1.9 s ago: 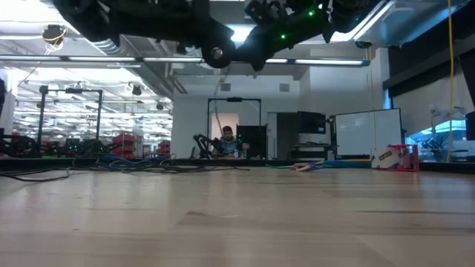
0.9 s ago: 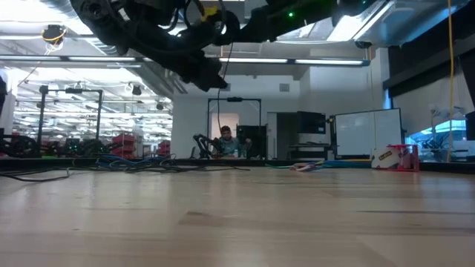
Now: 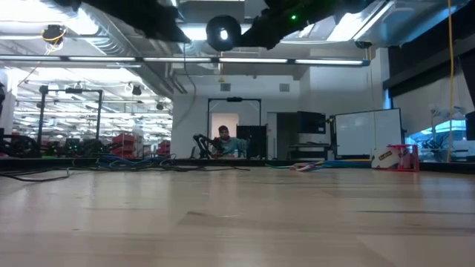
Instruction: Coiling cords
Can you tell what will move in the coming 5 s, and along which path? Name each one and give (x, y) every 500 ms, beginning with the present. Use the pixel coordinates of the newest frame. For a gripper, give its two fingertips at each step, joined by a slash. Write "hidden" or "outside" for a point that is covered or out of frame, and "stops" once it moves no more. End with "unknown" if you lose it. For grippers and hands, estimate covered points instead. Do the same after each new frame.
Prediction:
black spool: (223, 33) (224, 46) (224, 59) (223, 57) (219, 52) (220, 51) (220, 51) (220, 50) (219, 51) (220, 48) (218, 25)
thin black cord: (186, 120) (213, 125) (241, 130) (237, 122) (237, 121) (237, 121) (238, 121) (239, 121) (237, 121) (238, 120) (236, 116)
robot's left gripper: (190, 43)/(191, 43) (195, 16)/(195, 16) (197, 22)/(197, 22) (192, 41)/(193, 41) (196, 41)/(198, 42) (210, 45)/(211, 47) (210, 45)/(210, 45) (210, 45)/(210, 45) (210, 45)/(210, 45) (209, 47)/(209, 47) (204, 16)/(204, 16)
robot's right gripper: (233, 45)/(233, 45) (226, 65)/(226, 65) (226, 72)/(227, 72) (226, 72)/(226, 72) (219, 68)/(219, 68) (214, 65)/(214, 65) (214, 66)/(215, 65) (215, 67)/(215, 67) (213, 68)/(213, 67) (230, 66)/(231, 64) (239, 45)/(237, 49)

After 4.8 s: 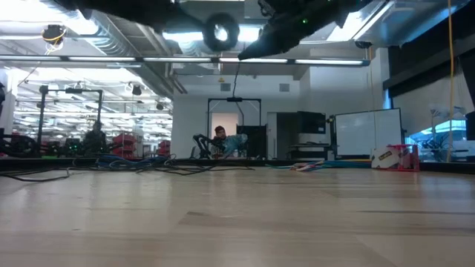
black spool: (220, 32) (215, 15) (218, 13) (221, 14) (221, 15) (220, 19) (222, 19) (222, 21) (221, 16) (221, 21) (223, 34)
thin black cord: (242, 117) (228, 113) (226, 113) (228, 113) (230, 113) (229, 113) (229, 113) (226, 114) (216, 114) (205, 115) (193, 113)
robot's left gripper: (210, 31)/(210, 31) (202, 9)/(202, 9) (209, 14)/(209, 14) (210, 15)/(210, 15) (210, 15)/(210, 14) (194, 10)/(194, 7) (217, 44)/(217, 42) (230, 64)/(230, 62) (228, 75)/(228, 75) (206, 92)/(206, 92) (181, 50)/(182, 50)
robot's right gripper: (240, 58)/(239, 59) (235, 30)/(232, 35) (224, 30)/(223, 33) (220, 30)/(219, 33) (219, 30)/(219, 30) (221, 35)/(221, 35) (223, 34)/(224, 34) (224, 38)/(224, 38) (223, 32)/(223, 32) (222, 33)/(222, 33) (228, 52)/(228, 52)

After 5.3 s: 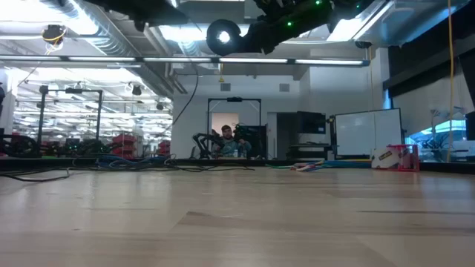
black spool: (223, 37) (221, 42) (219, 43) (219, 43) (220, 47) (222, 46) (220, 43) stops
thin black cord: (183, 111) (190, 114) (193, 115) (196, 116) (199, 119) (190, 113) (183, 109) stops
robot's left gripper: (187, 21)/(187, 21) (214, 12)/(214, 12) (229, 9)/(229, 9) (230, 16)/(232, 14) (241, 41)/(246, 40) (233, 47)/(237, 48) (231, 29)/(234, 29) (209, 16)/(214, 15) (224, 32)/(228, 30) (212, 34)/(215, 33) (213, 34)/(213, 34)
robot's right gripper: (229, 53)/(229, 53) (224, 62)/(224, 62) (222, 58)/(223, 58) (222, 58)/(222, 58) (222, 60)/(222, 60) (223, 53)/(223, 53) stops

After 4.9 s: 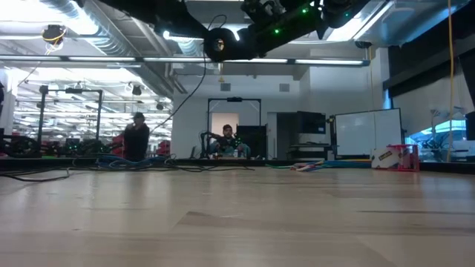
black spool: (220, 45) (217, 35) (218, 26) (220, 20) (221, 25) (219, 44) (219, 44) (219, 44) (220, 46) (220, 50) (219, 53)
thin black cord: (178, 108) (195, 115) (187, 115) (167, 113) (169, 113) (220, 113) (223, 115) (225, 116) (217, 116) (206, 116) (193, 118)
robot's left gripper: (210, 37)/(210, 37) (233, 45)/(233, 45) (228, 73)/(228, 73) (196, 67)/(196, 67) (177, 20)/(178, 20) outside (196, 91)/(199, 90) (217, 124)/(222, 125) (221, 130)/(226, 131) (201, 108)/(201, 108) (168, 50)/(168, 50)
robot's right gripper: (224, 58)/(224, 58) (219, 49)/(219, 49) (212, 36)/(212, 36) (220, 33)/(220, 34) (223, 42)/(223, 42) (221, 57)/(222, 57) (222, 57)/(222, 57) (222, 57)/(222, 57) (221, 57)/(222, 57) (223, 62)/(223, 62) (223, 62)/(223, 62)

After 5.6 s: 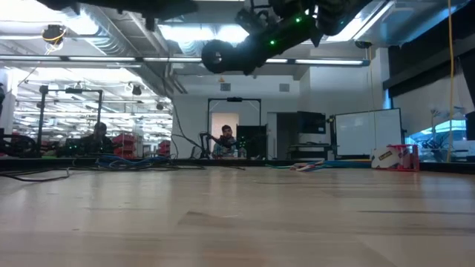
black spool: (218, 56) (218, 56) (217, 55) (216, 38) (215, 24) stops
thin black cord: (178, 121) (177, 122) (172, 122) (179, 120) (185, 119) (183, 118) (183, 117) (187, 117) (183, 117) stops
robot's left gripper: (197, 6)/(197, 6) (236, 24)/(236, 24) (234, 59)/(235, 59) (229, 69)/(230, 69) (202, 115)/(202, 116) (202, 100)/(202, 100) (201, 88)/(203, 90) (195, 34)/(198, 30) (213, 33)/(216, 29) (220, 34)/(223, 31) (223, 29)/(223, 29)
robot's right gripper: (223, 70)/(223, 69) (223, 69)/(223, 69) (220, 63)/(220, 63) (218, 42)/(218, 42) stops

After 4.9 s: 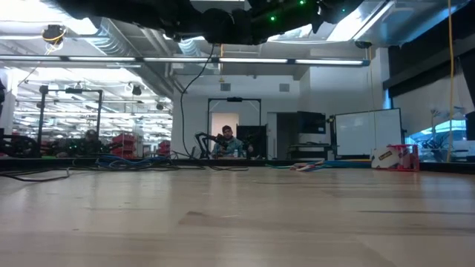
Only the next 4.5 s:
black spool: (217, 26) (215, 23) (213, 18) (212, 12) (215, 17) (219, 17) (223, 17) (224, 34) (216, 53) (215, 62)
robot's left gripper: (223, 30)/(223, 28) (225, 48)/(226, 48) (214, 72)/(214, 72) (230, 41)/(230, 41) (217, 72)/(217, 72) (201, 88)/(201, 89) (194, 94)/(194, 94) (177, 32)/(177, 32) (183, 24)/(183, 24) (200, 23)/(200, 23)
robot's right gripper: (218, 41)/(218, 41) (216, 36)/(216, 36) (213, 36)/(214, 36) (210, 27)/(211, 27) (210, 24)/(210, 24) (219, 27)/(219, 27) (222, 31)/(222, 31) (226, 48)/(226, 48) (221, 66)/(221, 66) (221, 73)/(221, 73)

